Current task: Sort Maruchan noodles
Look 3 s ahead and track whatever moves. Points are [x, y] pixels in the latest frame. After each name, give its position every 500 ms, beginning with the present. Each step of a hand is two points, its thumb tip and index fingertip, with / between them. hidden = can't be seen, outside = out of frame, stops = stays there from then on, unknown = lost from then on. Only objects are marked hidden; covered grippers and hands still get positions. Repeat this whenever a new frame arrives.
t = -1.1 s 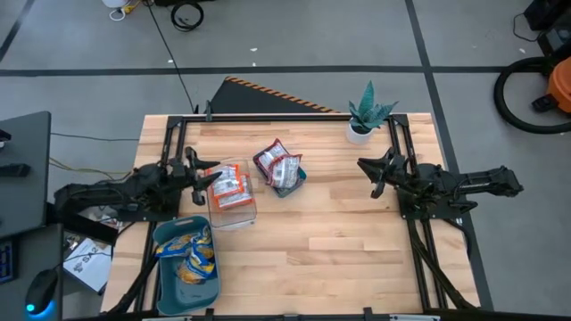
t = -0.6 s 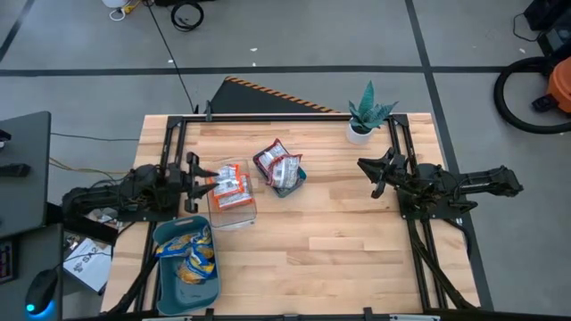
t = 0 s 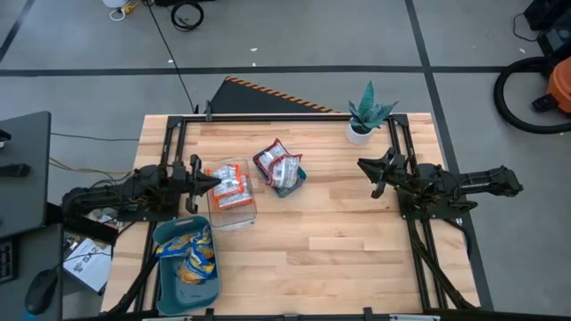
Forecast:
human hand: outside outside [0, 319]/[7, 310] [9, 311]/[22, 291] [17, 303]/[36, 276] stops

